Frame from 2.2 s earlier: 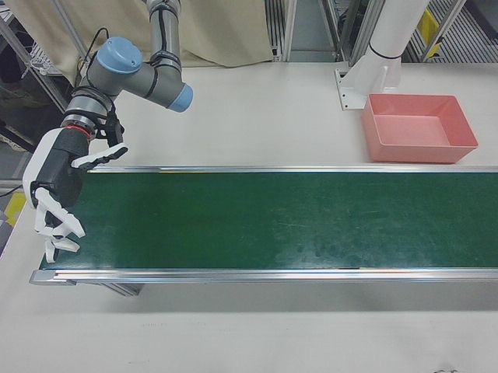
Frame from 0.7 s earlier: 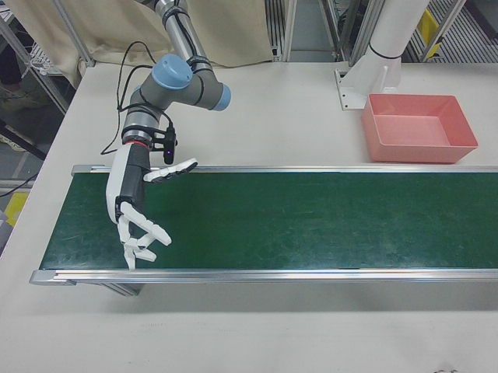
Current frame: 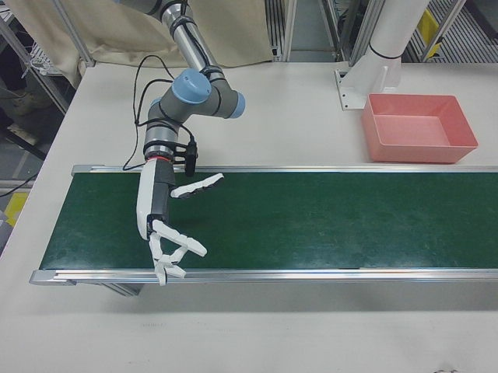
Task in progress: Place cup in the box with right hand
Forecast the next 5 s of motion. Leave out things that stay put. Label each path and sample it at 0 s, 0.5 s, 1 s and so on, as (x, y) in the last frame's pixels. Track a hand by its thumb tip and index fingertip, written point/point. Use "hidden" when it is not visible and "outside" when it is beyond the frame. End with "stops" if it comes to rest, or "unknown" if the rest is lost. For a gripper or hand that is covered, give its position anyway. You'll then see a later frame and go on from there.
blue plastic cup: hidden hidden hidden hidden hidden hidden hidden hidden hidden (496, 225) (486, 222)
five-fingered robot hand: (223, 176)/(205, 253) (220, 173)/(201, 252) (218, 171)/(196, 251) (220, 171)/(198, 252) (231, 178)/(210, 257) (240, 184)/(221, 261) (245, 185)/(225, 263) (250, 185)/(230, 263) (254, 185)/(235, 262) (258, 186)/(240, 260) (259, 185)/(242, 259)

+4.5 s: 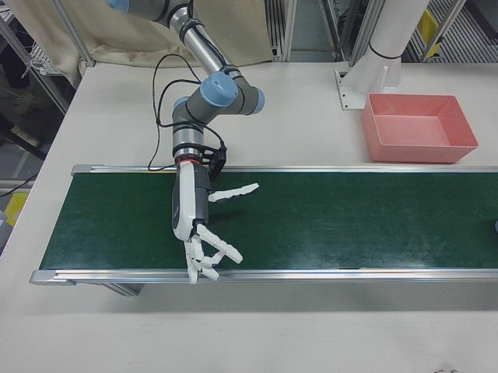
blue plastic cup: (496, 225) (486, 222) (475, 220) (463, 217) (445, 217) (426, 217) (399, 217) (366, 217) (338, 217) (312, 217) (292, 217)
five-fingered robot hand: (258, 186)/(240, 260) (259, 185)/(242, 259) (260, 184)/(244, 258) (262, 183)/(246, 257) (264, 182)/(249, 256) (265, 182)/(251, 255) (268, 182)/(254, 255) (271, 183)/(257, 256) (271, 184)/(258, 255) (273, 184)/(261, 254) (276, 186)/(264, 253)

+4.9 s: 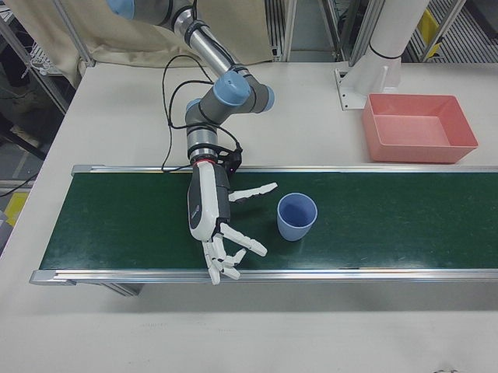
blue plastic cup: (296, 217) (280, 217) (264, 216) (256, 210) (323, 142) (367, 110) (398, 99) (428, 87) (412, 114) (404, 136) (424, 140)
five-fingered robot hand: (276, 185)/(265, 253) (275, 188)/(262, 251) (273, 191)/(258, 249) (277, 188)/(262, 241) (340, 116)/(341, 167) (381, 83)/(388, 131) (408, 72)/(416, 118) (435, 61)/(445, 105) (430, 62)/(441, 108) (410, 72)/(421, 121) (354, 106)/(360, 161)

